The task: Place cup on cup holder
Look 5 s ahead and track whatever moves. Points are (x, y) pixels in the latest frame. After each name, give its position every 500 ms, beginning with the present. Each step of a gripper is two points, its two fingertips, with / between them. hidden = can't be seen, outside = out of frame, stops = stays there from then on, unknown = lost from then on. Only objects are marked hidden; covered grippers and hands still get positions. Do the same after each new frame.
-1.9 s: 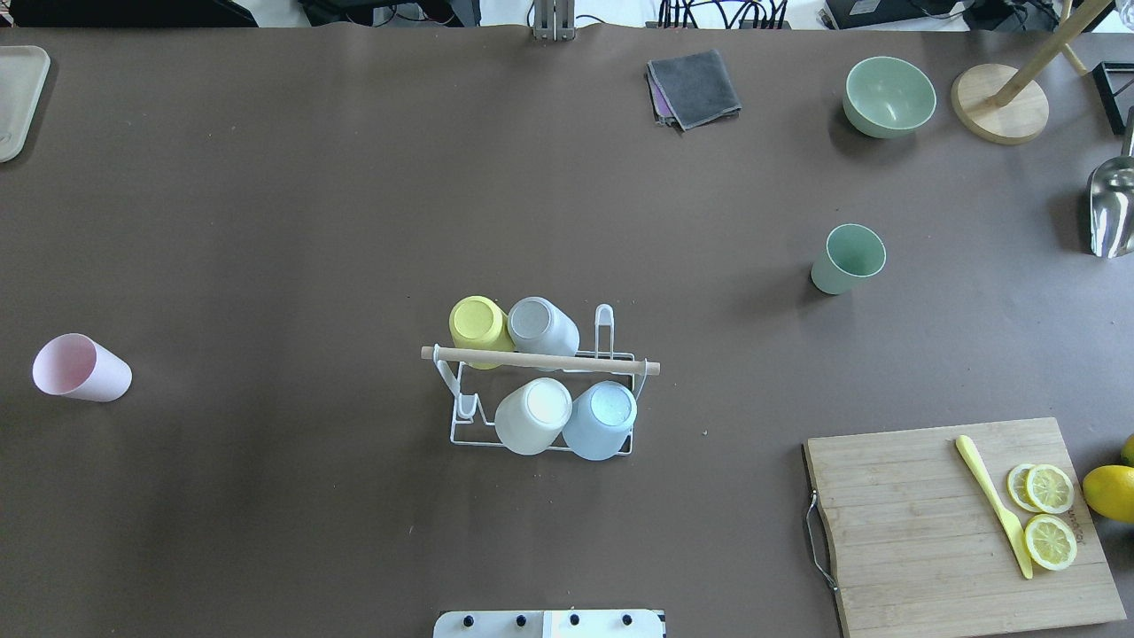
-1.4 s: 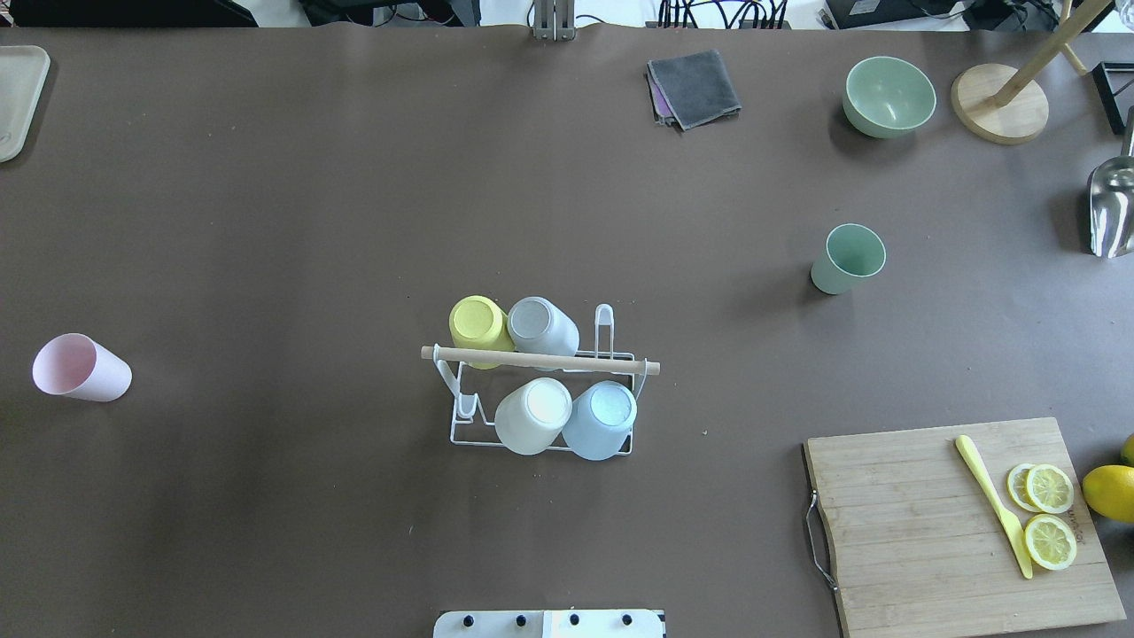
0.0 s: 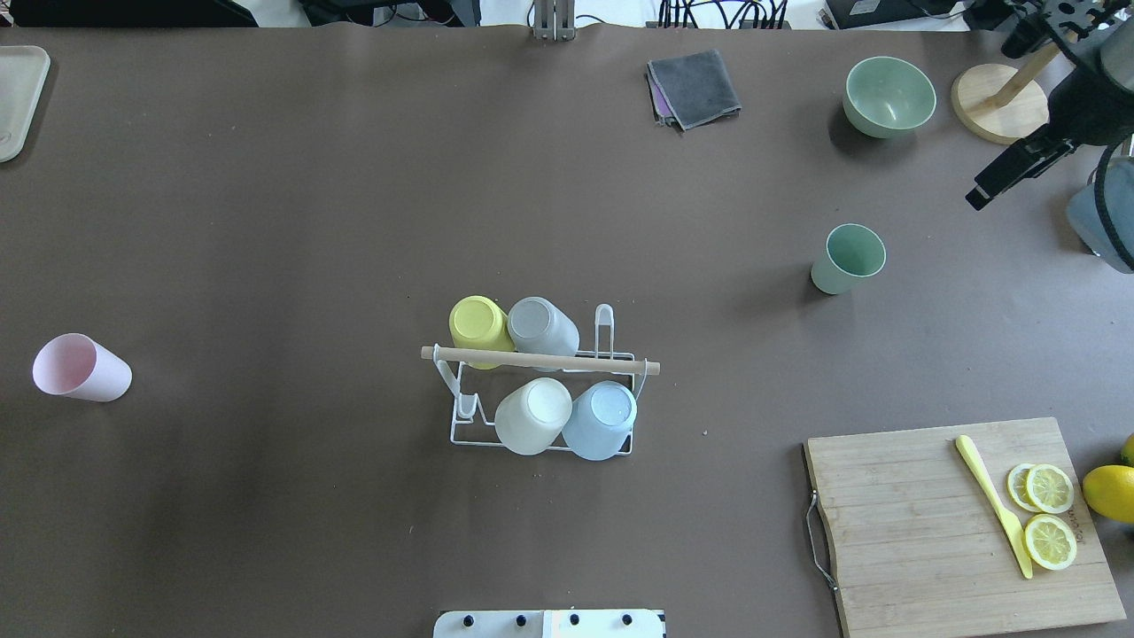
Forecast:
robot's left gripper: outside outside outside outside outside outside outside outside outside/(76, 223) (37, 231)/(110, 248) (57, 270)/(124, 290)
robot's right gripper: (974, 204)/(1027, 174) (889, 212)/(936, 174) (844, 217)/(891, 180) (794, 225)/(841, 186) (776, 231)/(821, 191) (769, 236)/(809, 194) (773, 250)/(807, 200) (790, 276)/(816, 222) (798, 285)/(818, 232) (805, 282)/(816, 228) (817, 291)/(824, 238)

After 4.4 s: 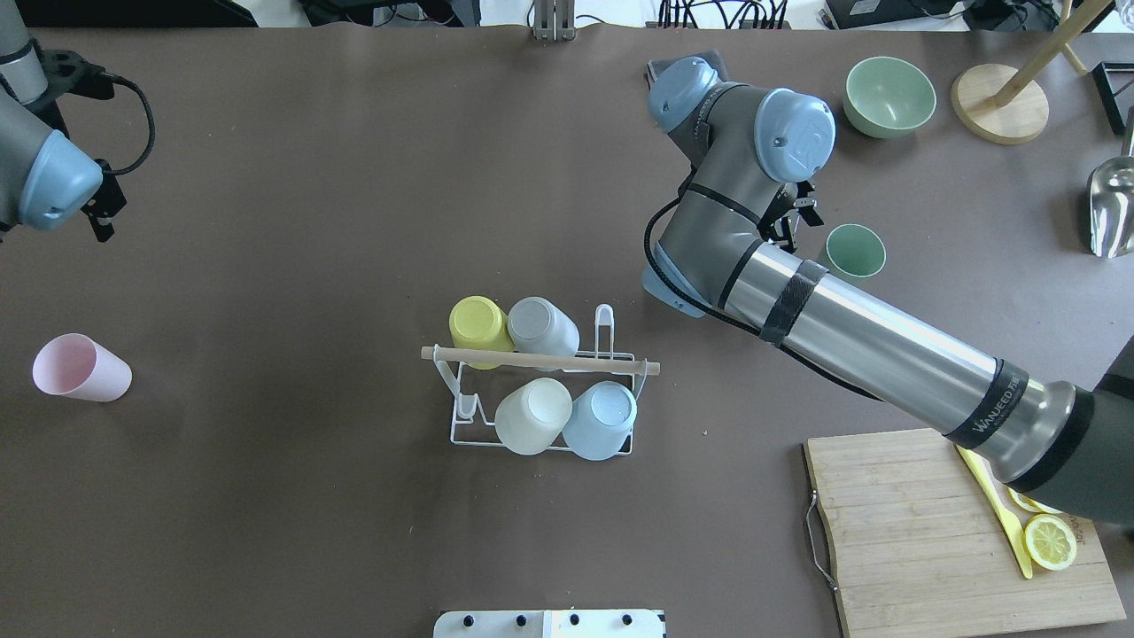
mint green cup: (849, 259) (849, 259) (852, 262) (854, 262) (858, 262) (863, 262) (870, 266) (878, 272) (888, 255) (908, 227) (921, 205)
robot's left gripper: (29, 221)/(103, 238) (55, 264)/(124, 283) (59, 283)/(123, 302) (68, 305)/(131, 319) (84, 331)/(147, 343) (88, 352)/(149, 366) (81, 362)/(142, 378) (81, 371)/(141, 387) (78, 373)/(138, 389) (79, 377)/(137, 392) (79, 384)/(123, 396)
robot's right gripper: (802, 282)/(815, 229) (815, 287)/(823, 234) (824, 301)/(831, 248) (834, 304)/(840, 251) (843, 306)/(848, 253) (849, 310)/(854, 256) (859, 312)/(864, 259) (867, 313)/(870, 262) (877, 294)/(877, 254) (895, 262)/(898, 222) (914, 222)/(920, 178)

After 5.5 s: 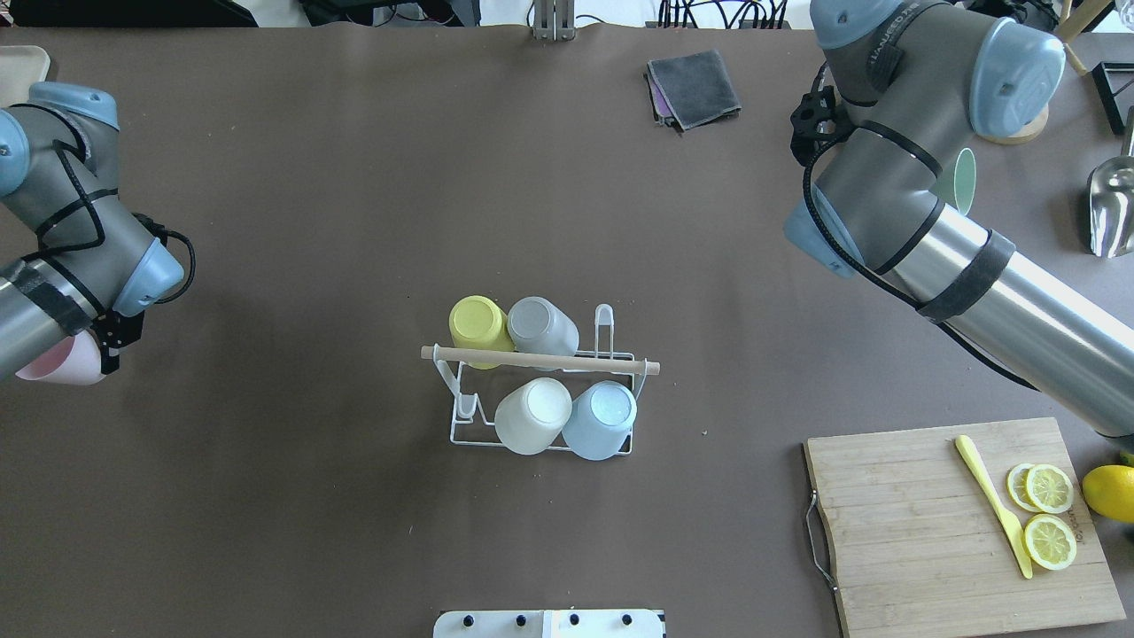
pink cup: (59, 353) (46, 304) (55, 251) hidden (170, 122) (259, 143) (333, 176) (384, 218) (430, 270) (453, 331) (442, 350)
mint green cup: (932, 184) (930, 191) hidden (936, 209) (908, 225) (882, 234) (845, 231) (798, 211) (730, 211) (650, 235) (627, 241)
robot's left gripper: (60, 362)/(107, 373) (55, 315)/(99, 330) (70, 261)/(109, 284) (108, 166)/(138, 201) (175, 100)/(204, 140) (295, 114)/(325, 150) (350, 142)/(377, 178) (399, 174)/(420, 216) (464, 230)/(486, 281) (467, 277)/(493, 333) (452, 300)/(477, 357)
robot's right gripper: (913, 222)/(920, 178) (913, 237)/(917, 193) (937, 229)/(937, 184) (928, 245)/(930, 198) (883, 267)/(882, 220) (851, 280)/(854, 229) (801, 266)/(813, 216) (763, 214)/(783, 170) (678, 210)/(704, 172) (606, 228)/(636, 192) (586, 225)/(619, 189)

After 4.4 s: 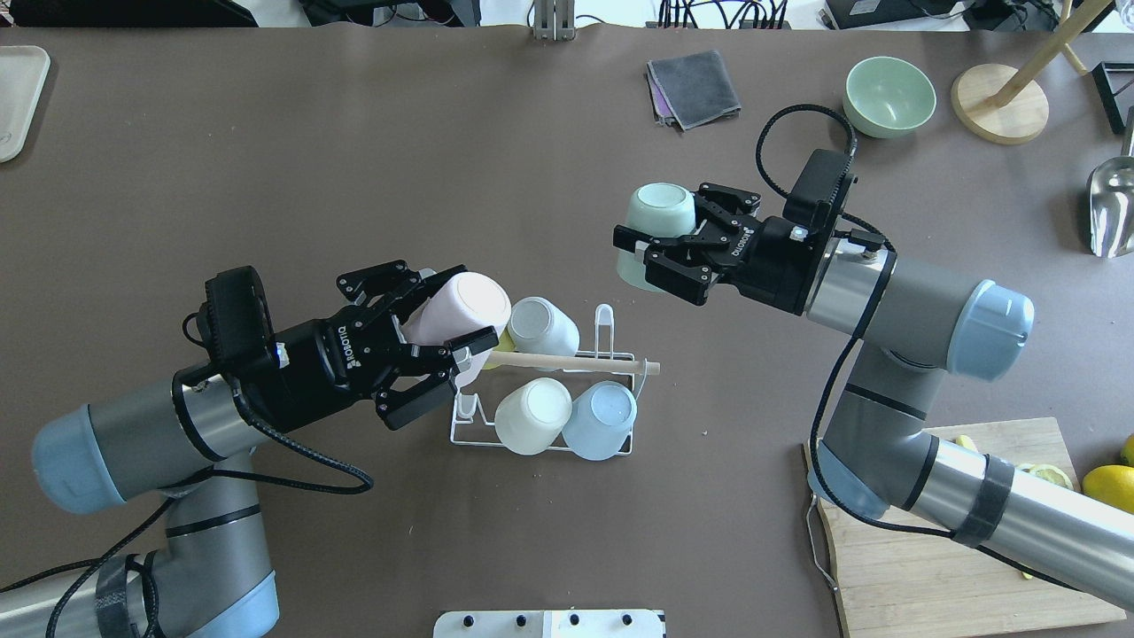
pink cup: (455, 326) (445, 346) (441, 361) (450, 369) (459, 371) (468, 374) (467, 380) (466, 388) (464, 407) (466, 418) (468, 418)
mint green cup: (656, 234) (633, 239) (613, 254) (600, 284) (598, 294) (601, 319) stops
robot's left gripper: (473, 274)/(498, 329) (452, 295)/(478, 352) (454, 314)/(479, 370) (464, 322)/(488, 376) (473, 325)/(497, 378) (480, 329)/(504, 380) (479, 334)/(503, 385) (479, 343)/(502, 393) (461, 342)/(491, 409) (441, 326)/(474, 400) (403, 256)/(433, 329)
robot's right gripper: (614, 229)/(644, 193) (590, 221)/(623, 186) (567, 253)/(600, 215) (554, 282)/(586, 243) (552, 296)/(583, 257) (551, 304)/(591, 253) (551, 305)/(593, 251) (554, 297)/(596, 244) (546, 264)/(593, 210) (570, 263)/(620, 209) (648, 274)/(702, 229)

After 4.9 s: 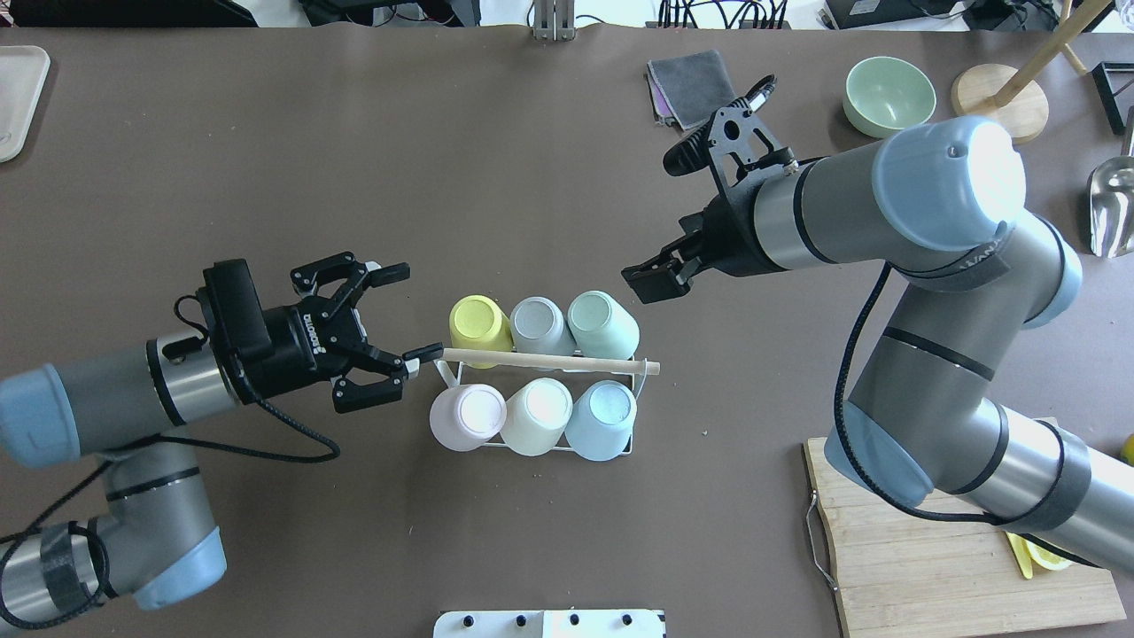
robot's left gripper: (411, 270)/(443, 344) (347, 206)/(378, 270) (259, 176)/(301, 226) (139, 191)/(196, 225) outside/(30, 236) outside outside outside outside outside outside
robot's right gripper: (629, 275)/(682, 228) (765, 237)/(826, 205) (948, 225)/(1018, 211) outside outside outside outside stops

